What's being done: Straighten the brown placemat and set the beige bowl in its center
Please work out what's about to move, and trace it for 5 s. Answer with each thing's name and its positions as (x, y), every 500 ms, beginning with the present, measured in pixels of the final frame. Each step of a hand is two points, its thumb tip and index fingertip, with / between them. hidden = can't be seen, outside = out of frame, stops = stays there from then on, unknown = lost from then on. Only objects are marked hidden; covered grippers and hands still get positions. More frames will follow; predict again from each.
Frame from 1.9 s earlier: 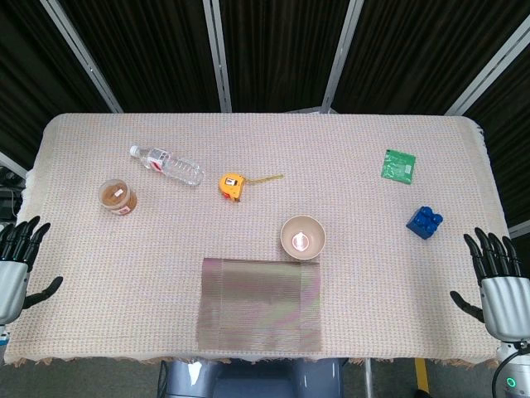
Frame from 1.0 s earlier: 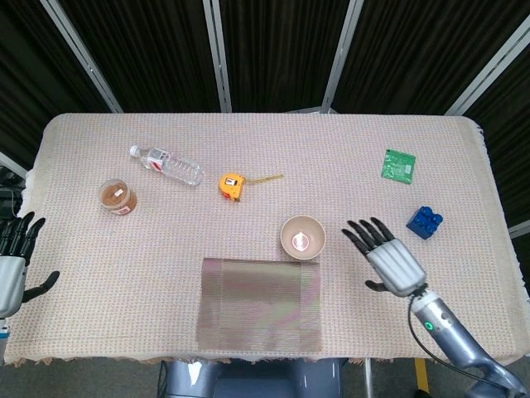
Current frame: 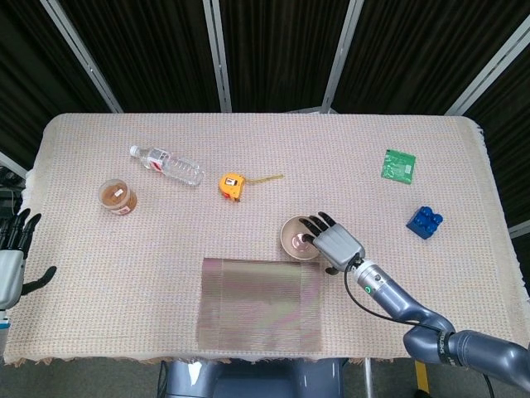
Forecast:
beige bowl: (302, 237) (306, 237) (338, 233) (394, 251) (400, 260) stops
left hand: (55, 268)/(40, 215) (54, 269)/(38, 215) (58, 271)/(43, 218) (61, 277)/(48, 223) (60, 280)/(46, 225) (82, 291)/(77, 238) (148, 321)/(163, 298) (181, 342)/(201, 329) (191, 347)/(211, 334) stops
right hand: (327, 270)/(304, 239) (320, 261)/(312, 248) (348, 258)/(344, 248) (401, 277)/(399, 268) (412, 283)/(398, 252) (411, 286)/(402, 238) (419, 285)/(423, 230) (422, 284)/(429, 228) stops

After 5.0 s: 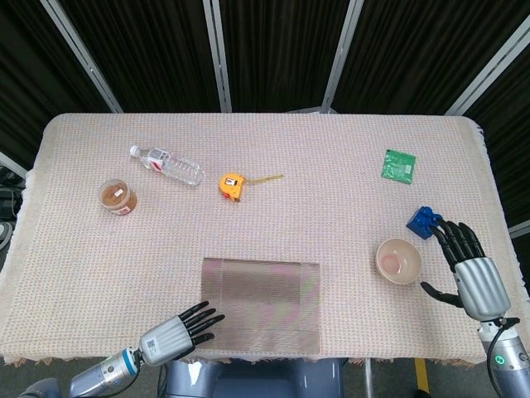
brown placemat: (260, 305) (260, 305) (260, 305) (258, 308) (259, 305) (258, 300) (242, 252) (232, 246) stops
left hand: (194, 348)/(214, 336) (194, 348)/(214, 337) (199, 349)/(218, 337) (203, 347)/(214, 337) (208, 336)/(218, 326) (205, 267)/(217, 250) (171, 198)/(174, 176) (149, 203)/(144, 150) (98, 224)/(86, 167) (68, 264)/(53, 204) (71, 270)/(57, 209)
right hand: (422, 284)/(431, 226) (422, 284)/(431, 226) (423, 283)/(432, 225) (423, 283)/(432, 225) (423, 283)/(432, 225) (421, 280)/(430, 222) (421, 278)/(430, 220) (414, 281)/(418, 224) (383, 299)/(364, 248) (340, 313)/(300, 275) (309, 315)/(266, 283)

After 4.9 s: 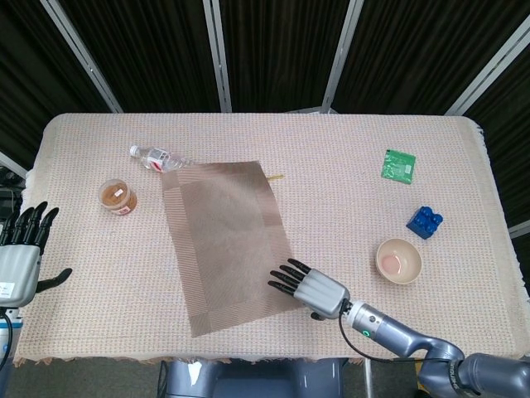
brown placemat: (232, 246) (232, 246) (232, 246) (232, 246) (232, 245) (231, 245) (231, 245) (233, 248) (240, 256) (253, 269) (279, 271)
left hand: (70, 270)/(57, 209) (72, 269)/(59, 208) (72, 269)/(60, 208) (73, 269)/(60, 208) (74, 270)/(61, 209) (75, 271)/(63, 210) (76, 272)/(65, 210) (77, 272)/(66, 211) (79, 274)/(68, 213) (82, 277)/(73, 215) (83, 277)/(76, 216)
right hand: (312, 315)/(269, 283) (298, 313)/(255, 284) (300, 309)/(258, 281) (301, 311)/(260, 283) (299, 308)/(260, 279) (297, 306)/(261, 280) (294, 303)/(263, 280) (294, 302)/(273, 285) (303, 309)/(285, 295) (322, 313)/(306, 301) (347, 284)/(336, 276)

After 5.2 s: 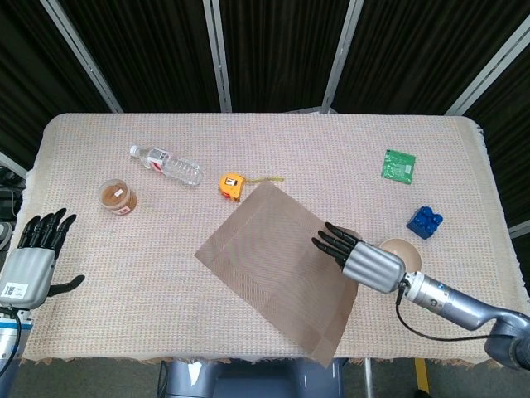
brown placemat: (286, 267) (298, 254) (313, 250) (313, 250) (313, 250) (313, 250) (313, 250) (313, 250) (314, 250) (308, 256) (296, 272)
left hand: (83, 277)/(75, 216) (79, 275)/(70, 215) (93, 277)/(90, 217) (124, 276)/(135, 222) (169, 267)/(194, 221) (201, 266)/(226, 233) (210, 270)/(231, 242) (220, 270)/(240, 249) (228, 266)/(240, 255) (230, 268)/(239, 258) (214, 281)/(222, 272)
right hand: (350, 269)/(339, 262) (359, 234)/(346, 229) (381, 232)/(361, 207) (416, 260)/(412, 208) (421, 277)/(428, 217) (422, 276)/(431, 217) (425, 275)/(436, 215) (427, 274)/(440, 214) stops

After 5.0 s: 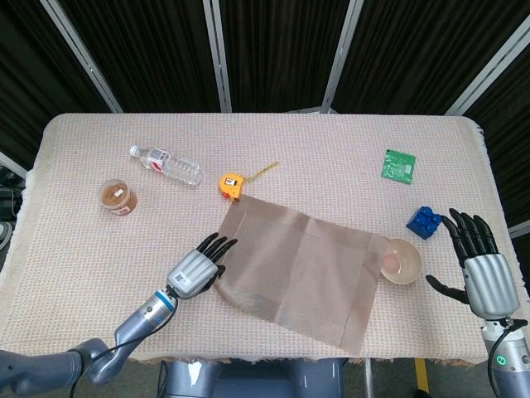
brown placemat: (295, 273) (267, 285) (253, 294) stops
left hand: (213, 282)/(220, 273) (180, 298)/(188, 286) (174, 323)/(181, 313) (168, 347)/(195, 308) (128, 288)/(135, 240) (84, 255)/(76, 206) (77, 249)/(67, 200) (79, 250)/(69, 201) (82, 251)/(74, 202) stops
right hand: (427, 277)/(442, 216) (426, 279)/(440, 218) (425, 279)/(439, 219) (422, 279)/(436, 221) (416, 277)/(423, 217) (365, 274)/(348, 224) (325, 260)/(306, 228) (332, 260)/(319, 237) (338, 262)/(326, 240) stops

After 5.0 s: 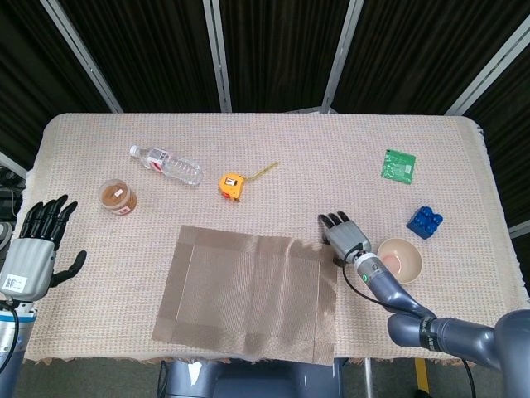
beige bowl: (398, 261) (398, 261) (398, 261) (398, 261) (398, 261) (398, 261) (398, 261) (398, 261) (396, 261) (381, 262) (362, 260)
right hand: (335, 260)/(325, 242) (332, 257)/(324, 241) (330, 252)/(327, 240) (330, 243)/(328, 232) (328, 238)/(322, 218) (339, 242)/(324, 202) (386, 272)/(372, 234) (398, 285)/(388, 257) (393, 288)/(388, 271) (388, 286)/(386, 276) (376, 283)/(372, 274)

